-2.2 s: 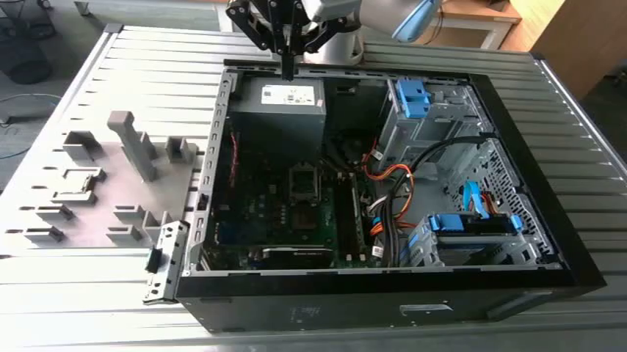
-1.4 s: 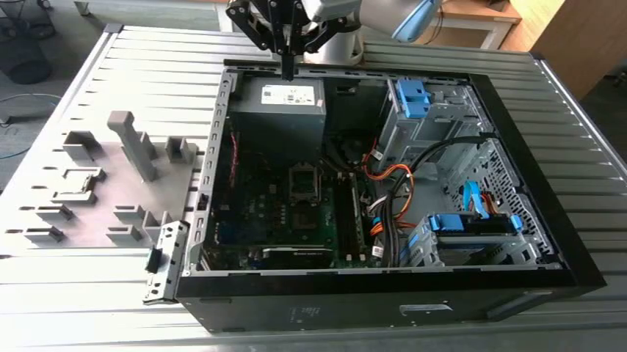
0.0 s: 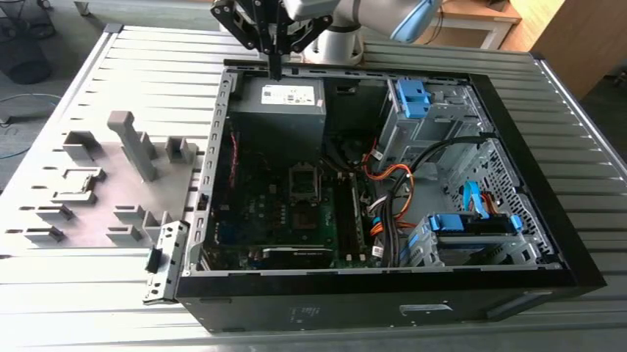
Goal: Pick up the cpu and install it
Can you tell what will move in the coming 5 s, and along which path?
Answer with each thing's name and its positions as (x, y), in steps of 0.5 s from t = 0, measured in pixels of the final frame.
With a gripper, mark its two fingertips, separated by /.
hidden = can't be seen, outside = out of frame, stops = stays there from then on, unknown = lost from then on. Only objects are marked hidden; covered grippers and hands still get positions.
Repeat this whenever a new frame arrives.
gripper: (277, 78)/(277, 78) (269, 78)/(269, 78) (261, 78)/(261, 78) (251, 78)/(251, 78) (242, 78)/(242, 78) (233, 78)/(233, 78) (225, 78)/(225, 78) (217, 78)/(217, 78) (208, 79)/(208, 79) (199, 79)/(199, 79) (190, 79)/(189, 79)

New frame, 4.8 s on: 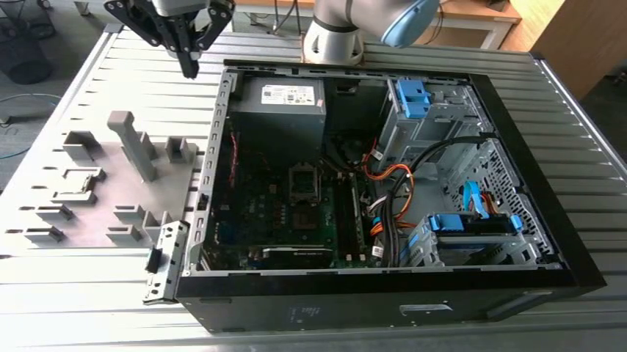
gripper: (193, 79)/(193, 79) (183, 79)/(183, 79) (173, 80)/(173, 80) (164, 80)/(163, 80) (155, 81)/(154, 81) (147, 82)/(147, 82) (141, 84)/(141, 84) (135, 86)/(134, 86) (126, 87)/(126, 87) (119, 89)/(119, 89) (113, 90)/(113, 90)

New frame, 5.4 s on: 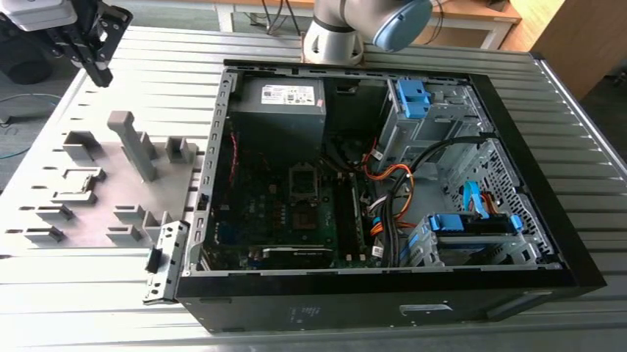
gripper: (108, 91)/(107, 91) (103, 92)/(103, 92) (99, 94)/(98, 94) (94, 95)/(94, 95) (89, 97)/(89, 97) (83, 99)/(83, 99) (78, 101)/(77, 101) (71, 104)/(71, 104) (65, 106)/(65, 106) stops

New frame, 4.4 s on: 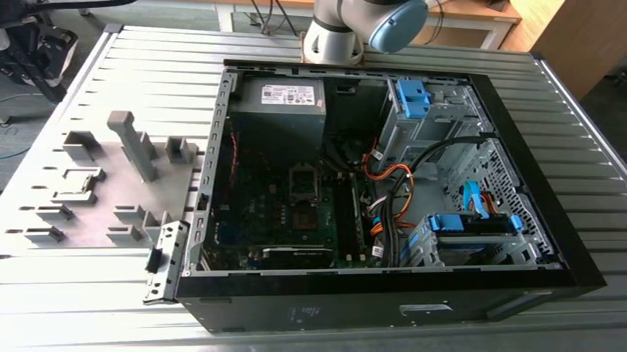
gripper: (63, 108)/(62, 108) (62, 108)/(62, 108) (62, 108)/(62, 108) (62, 110)/(62, 110) (63, 113)/(63, 113) (64, 117)/(63, 117) (63, 120)/(62, 120) (60, 125)/(60, 125) (59, 129)/(58, 129) stops

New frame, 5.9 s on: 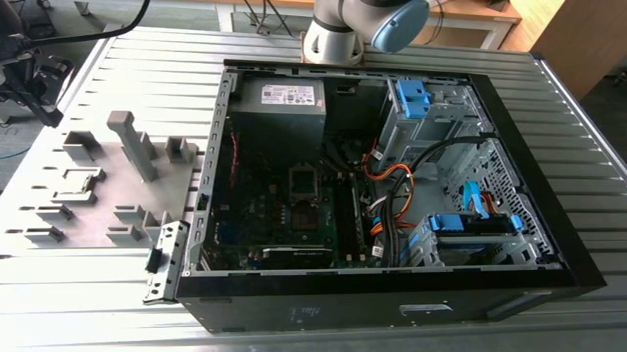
gripper: (60, 132)/(60, 132) (60, 132)/(59, 132) (58, 134)/(58, 134) (59, 138)/(59, 138) (61, 142)/(61, 142) (63, 146)/(63, 146) (63, 150)/(62, 150) (63, 154)/(63, 154) (64, 157)/(64, 157) stops

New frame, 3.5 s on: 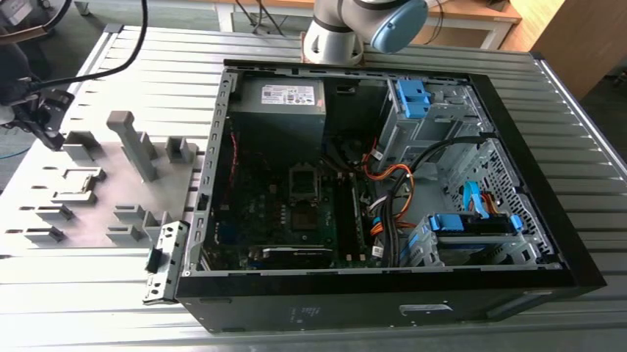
gripper: (63, 154)/(63, 154) (64, 157)/(64, 157) (65, 160)/(64, 160) (65, 162)/(64, 162) (65, 163)/(64, 163) (64, 164)/(63, 164) (64, 167)/(64, 167) (66, 169)/(65, 169) (67, 172)/(67, 172) stops

